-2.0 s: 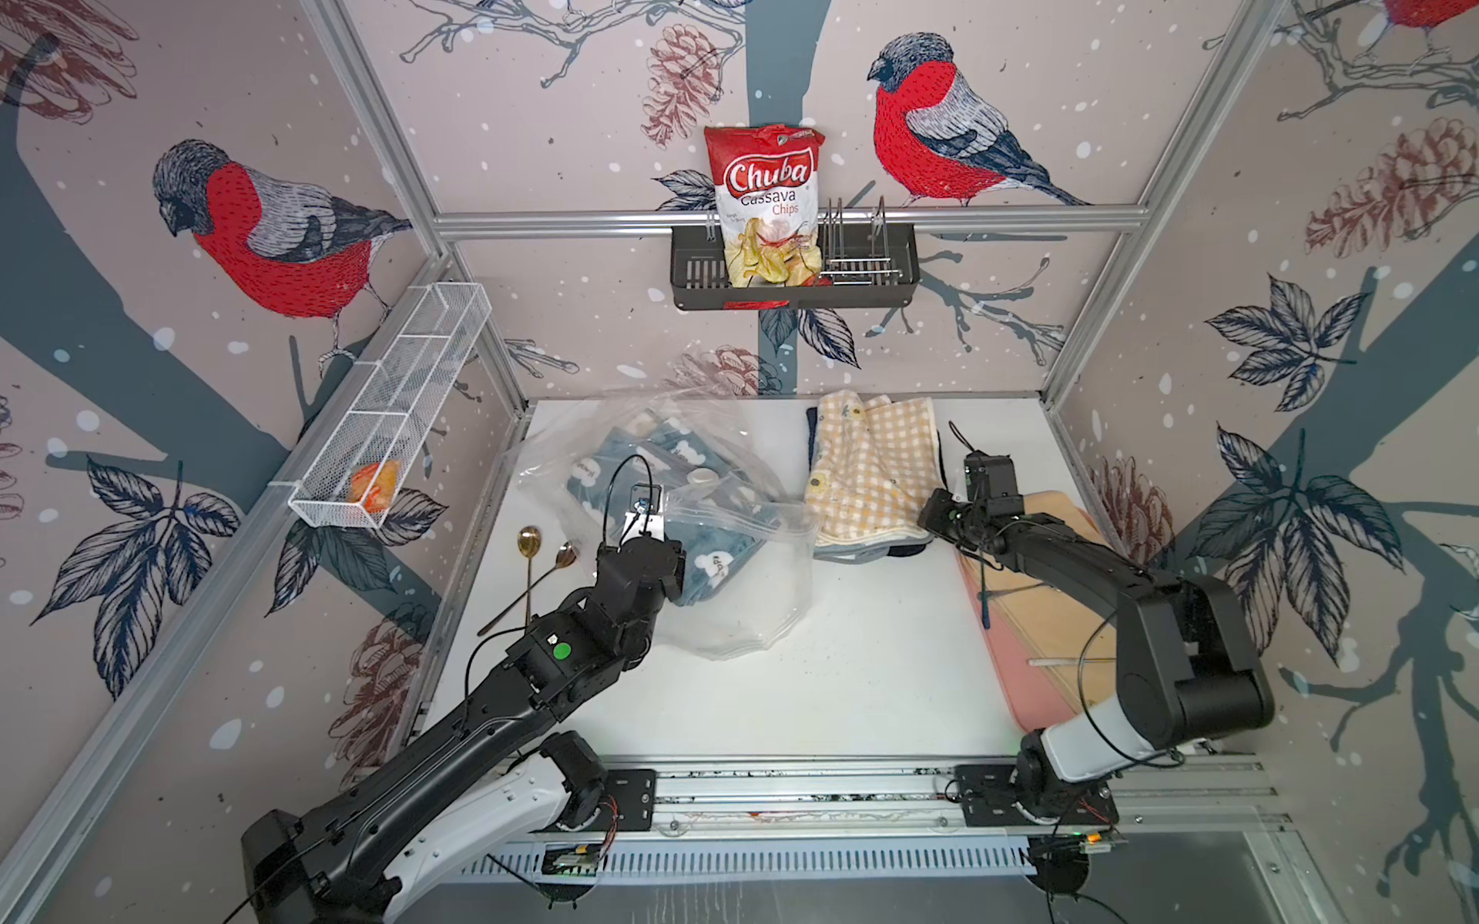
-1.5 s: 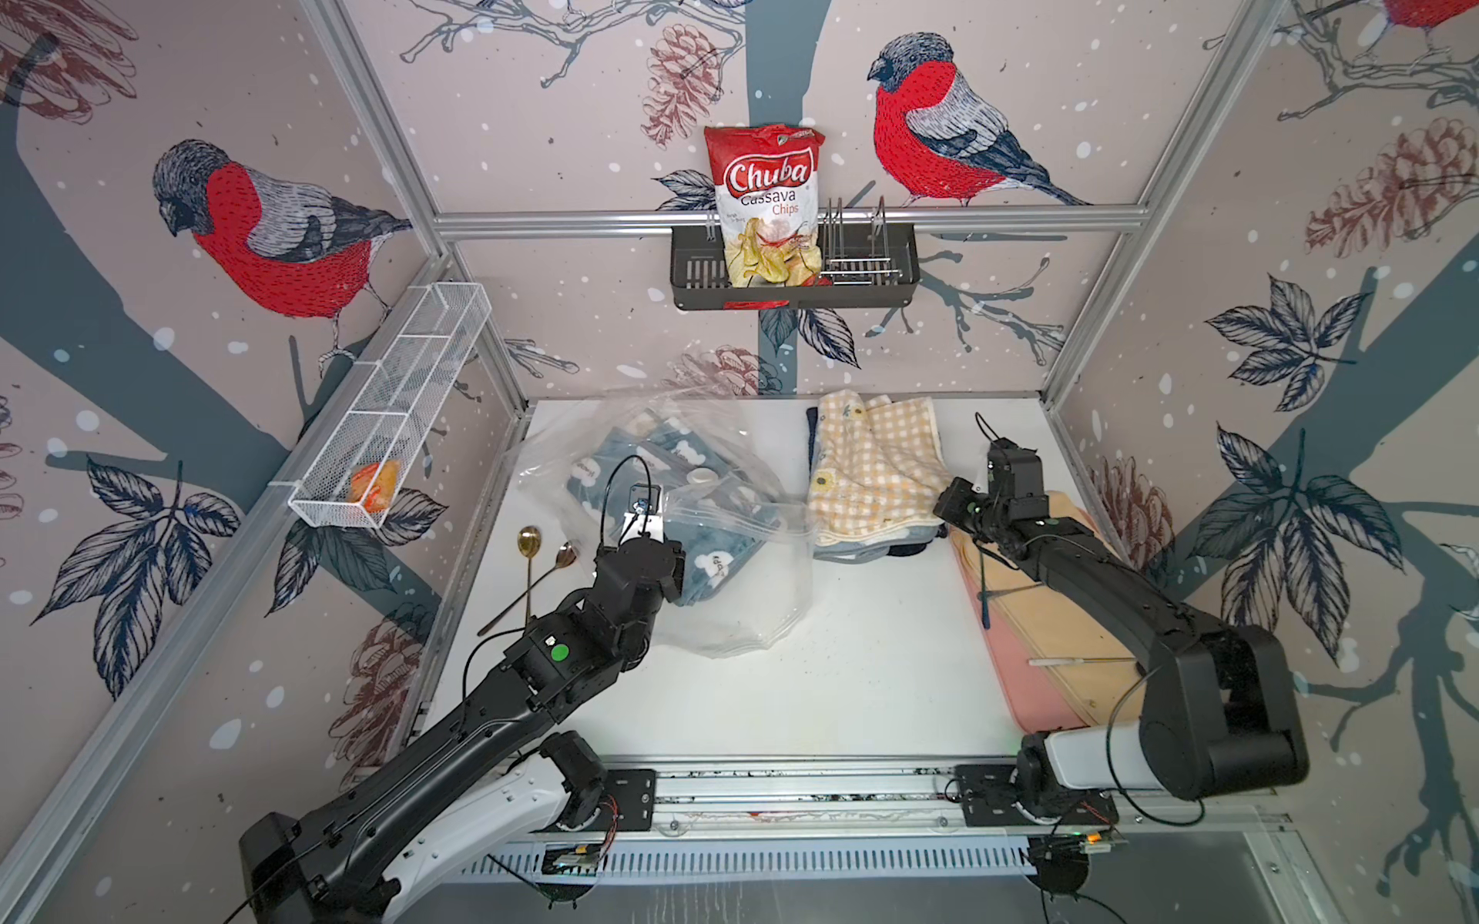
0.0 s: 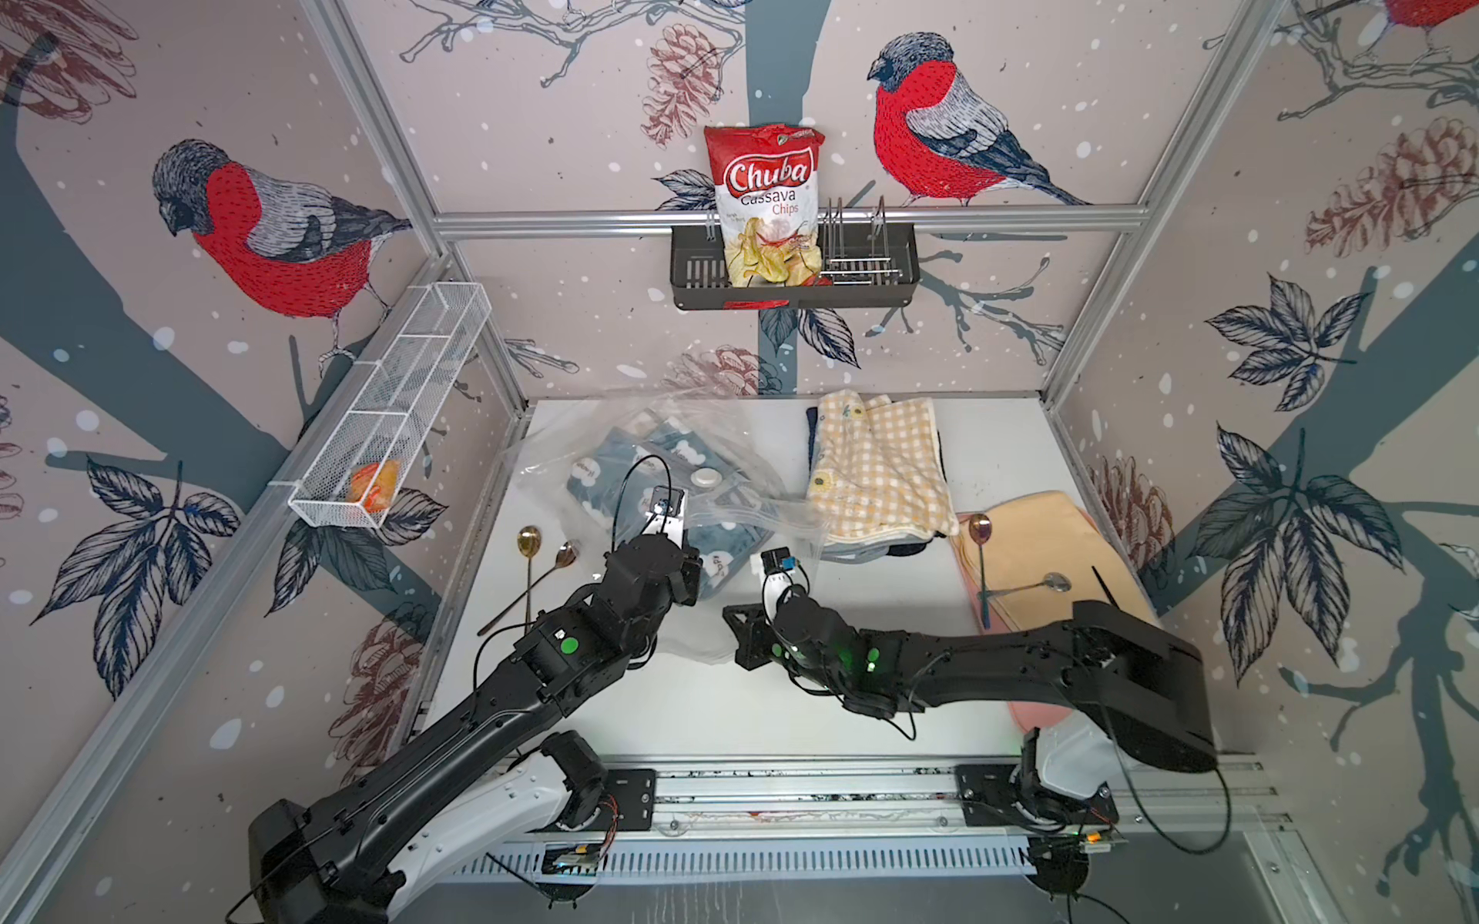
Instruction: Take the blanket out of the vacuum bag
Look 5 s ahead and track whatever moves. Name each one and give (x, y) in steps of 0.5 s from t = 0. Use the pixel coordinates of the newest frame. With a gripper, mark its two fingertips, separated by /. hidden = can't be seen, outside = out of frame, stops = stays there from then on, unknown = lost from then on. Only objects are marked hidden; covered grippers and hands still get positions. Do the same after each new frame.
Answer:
robot's right gripper: (725, 611)/(726, 611) (714, 594)/(718, 594) (723, 575)/(742, 590) (712, 559)/(722, 574) (697, 547)/(698, 549) (699, 550)/(704, 557) (709, 560)/(721, 578) (704, 546)/(711, 558) (687, 532)/(692, 540) (696, 543)/(706, 561) (690, 530)/(701, 548)

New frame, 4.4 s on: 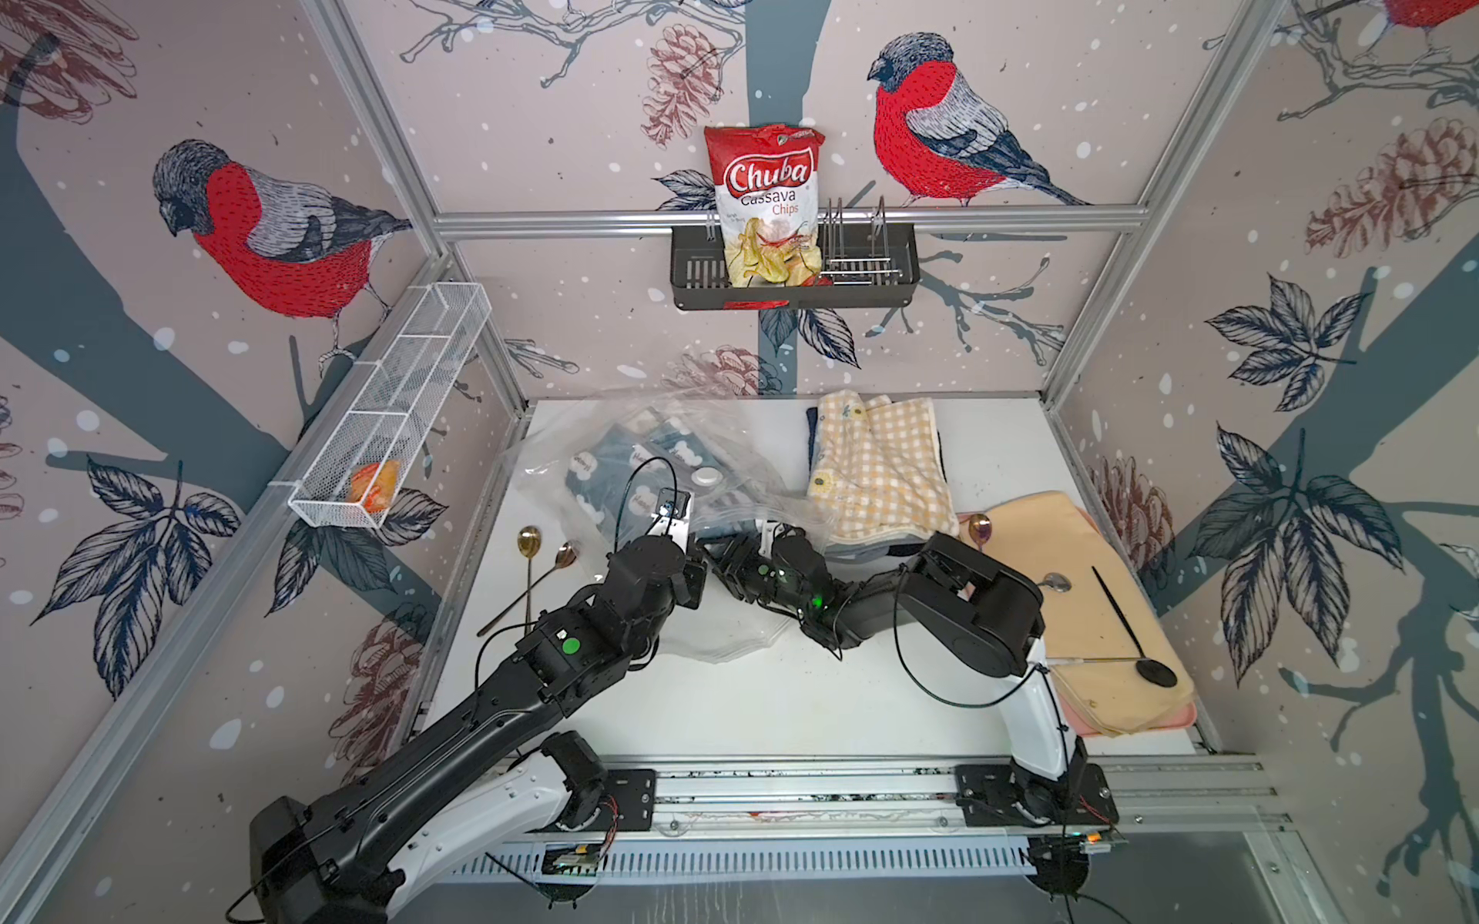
blue cloud-patterned blanket: (673, 487) (673, 487) (673, 487) (673, 487) (675, 490) (687, 500) (707, 528) (728, 576) (776, 560) (849, 488) (930, 466)
robot's right gripper: (696, 543)/(706, 560) (691, 530)/(702, 548) (691, 529)/(699, 541) (697, 533)/(698, 535) (698, 532)/(699, 533) (697, 535)/(698, 537) (700, 541)/(700, 543) (724, 576)/(725, 576) (765, 553)/(766, 552) (840, 451)/(841, 451) (949, 422)/(951, 423)

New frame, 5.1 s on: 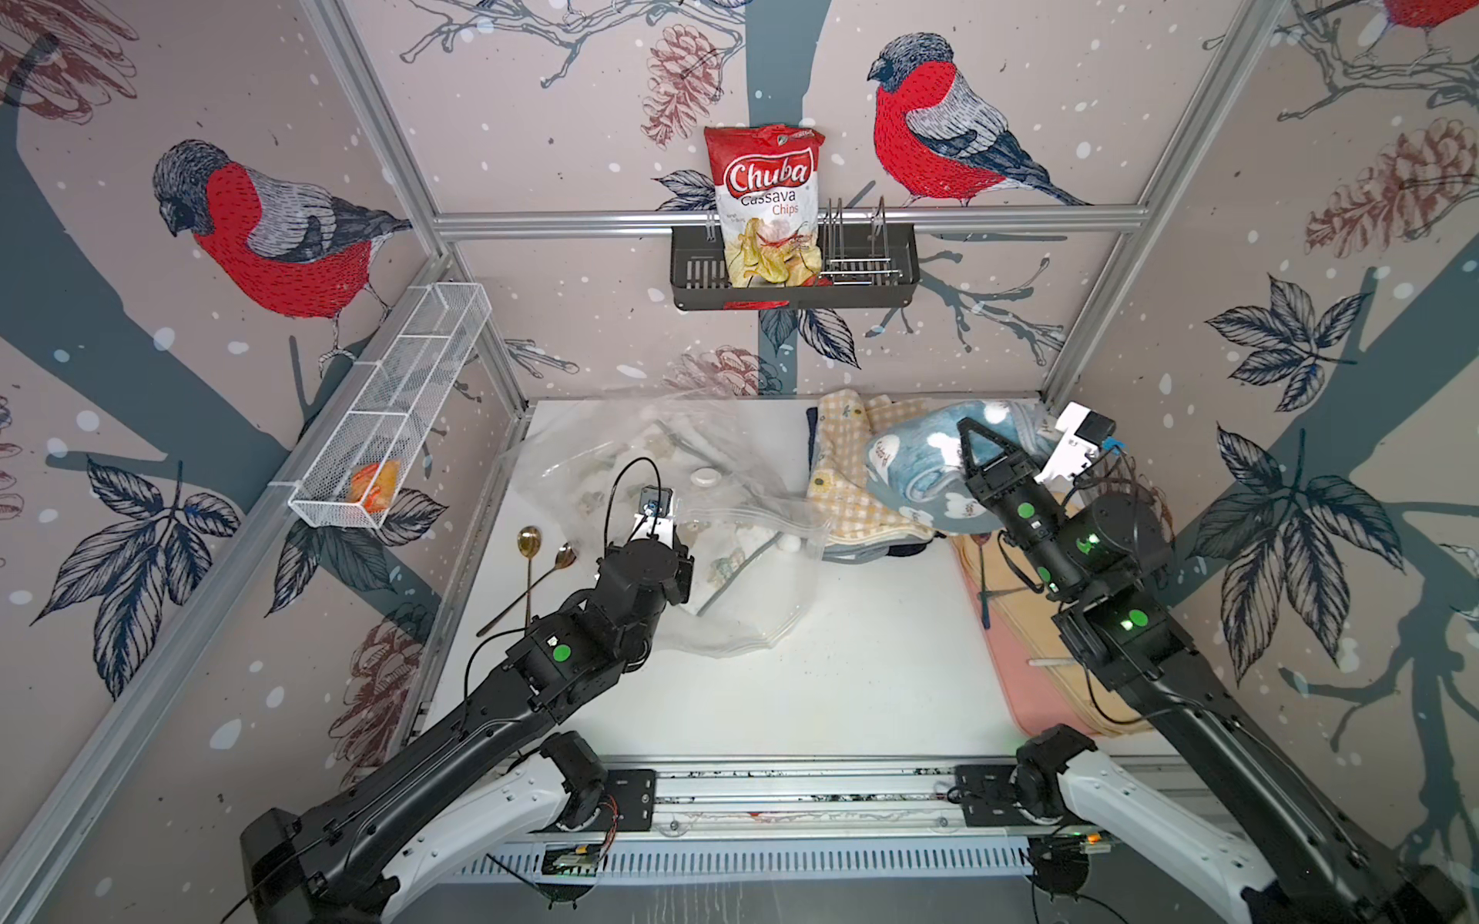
blue cloud-patterned blanket: (952, 464) (931, 370) (866, 437) (865, 458) (872, 475) (873, 478) stops
robot's right gripper: (961, 421)/(963, 422) (946, 319)/(947, 320) (863, 452)/(864, 454) (872, 435)/(873, 437) (895, 513)/(916, 538) (938, 493)/(953, 508) (889, 511)/(891, 512) (875, 502)/(884, 510) (890, 419)/(913, 433) (865, 439)/(885, 447) (863, 427)/(865, 427)

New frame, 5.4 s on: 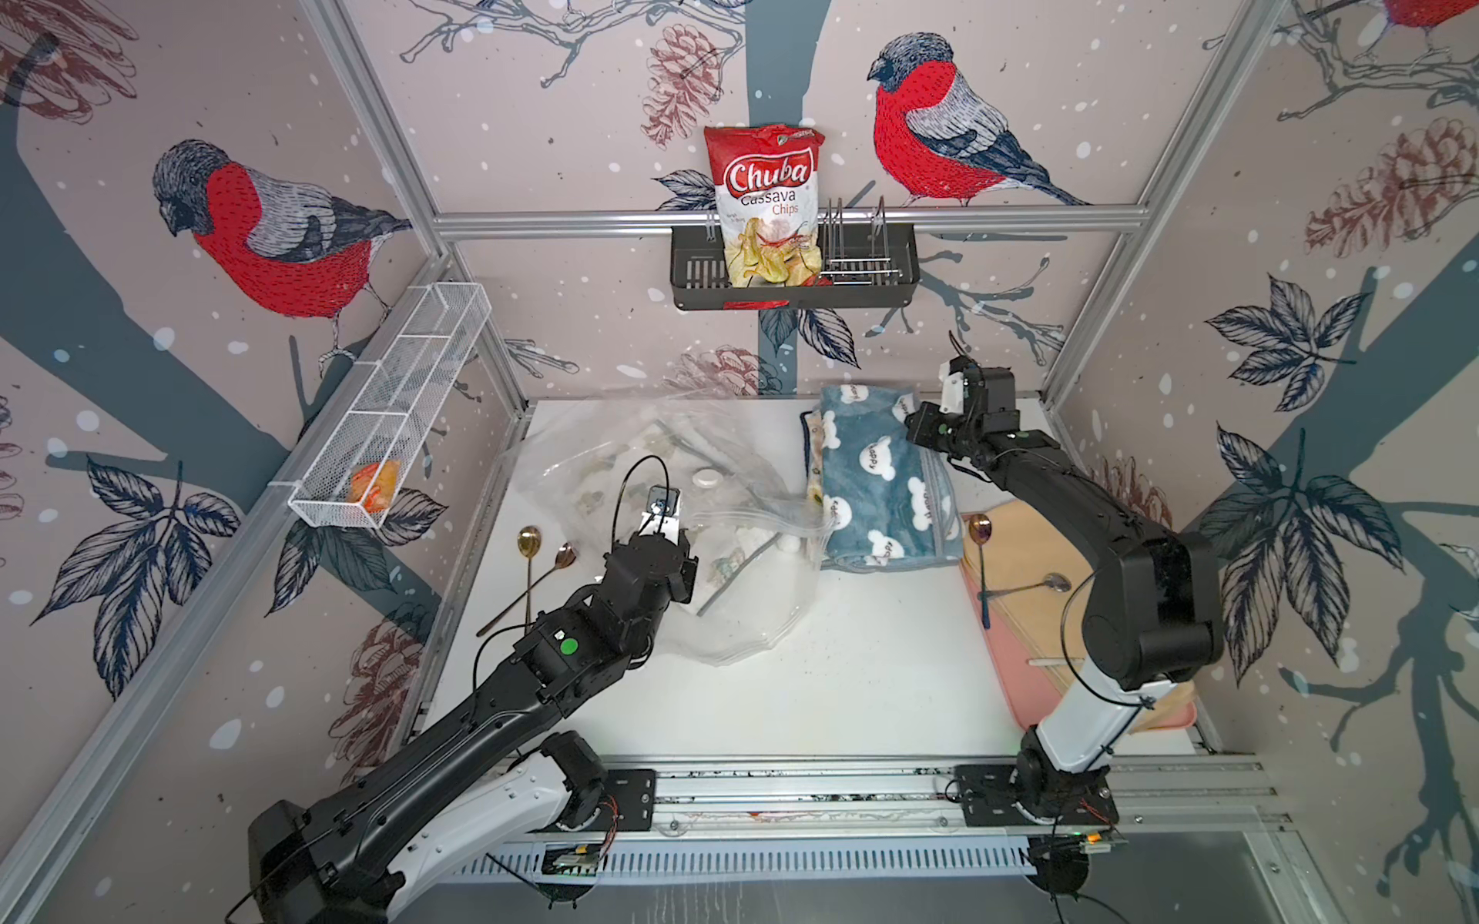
robot's left gripper: (662, 527)/(681, 531) (664, 528)/(683, 532) (664, 527)/(683, 532) (663, 527)/(682, 532) (667, 528)/(687, 533) (671, 530)/(692, 536) (671, 531)/(693, 537) (667, 529)/(691, 535) (668, 529)/(693, 535) (670, 530)/(712, 544) (702, 545)/(718, 552)
robot's right gripper: (904, 420)/(905, 421) (916, 450)/(919, 452) (902, 433)/(920, 440) (907, 420)/(939, 431) (839, 521)/(855, 524) (794, 594)/(806, 595) (745, 591)/(756, 591) (739, 585)/(751, 586) (750, 557)/(761, 560) (736, 550)/(751, 554) (743, 570)/(753, 579)

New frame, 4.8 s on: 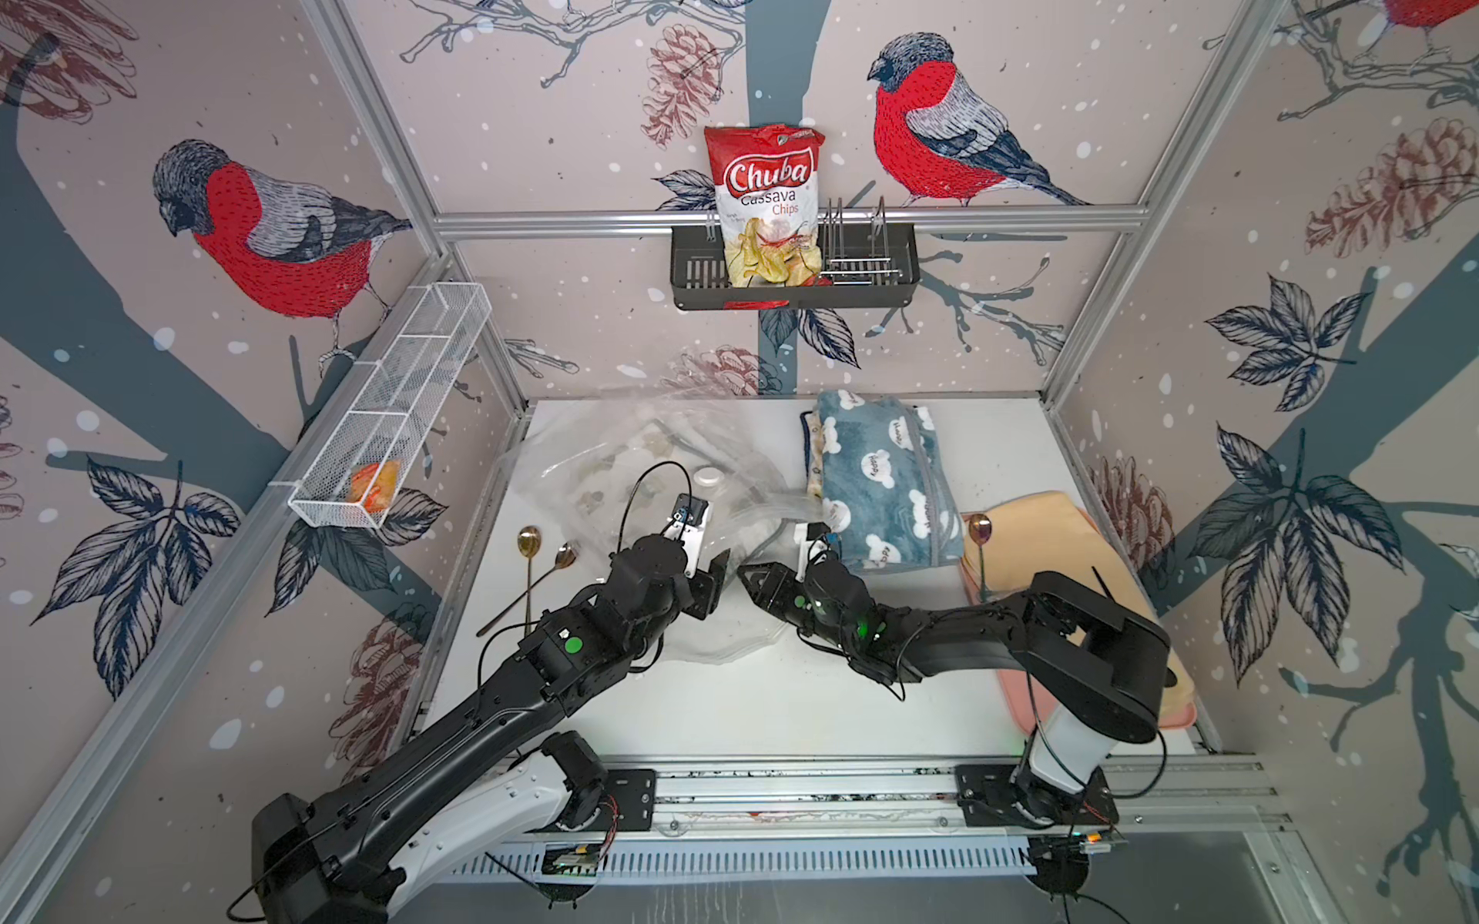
robot's right gripper: (739, 568)/(751, 575) (746, 567)/(755, 579) (725, 563)/(734, 578) (723, 563)/(731, 576) (707, 545)/(714, 554) (709, 550)/(716, 560) (713, 555)/(722, 568) (713, 550)/(722, 563) (708, 539)/(716, 551) (689, 528)/(698, 538) (704, 537)/(714, 549)

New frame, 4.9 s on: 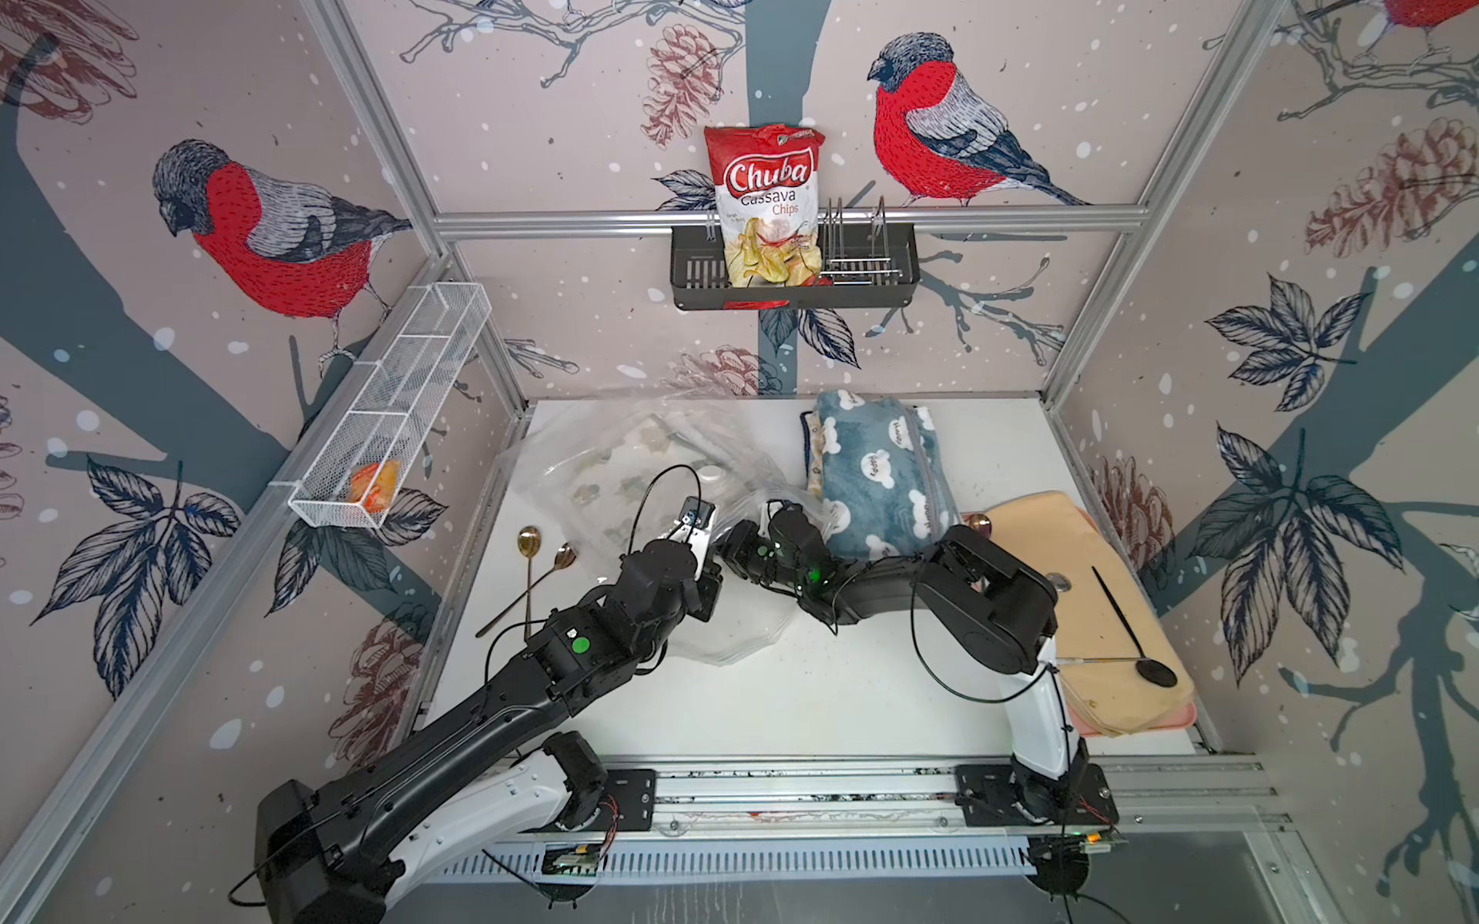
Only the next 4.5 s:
robot's right gripper: (701, 531)/(710, 542) (712, 542)/(723, 555) (717, 530)/(728, 543) (720, 533)/(731, 547) (721, 526)/(732, 540) (709, 521)/(720, 537) (701, 524)/(709, 538) (699, 521)/(707, 533) (697, 513)/(702, 522) (692, 502)/(693, 503)

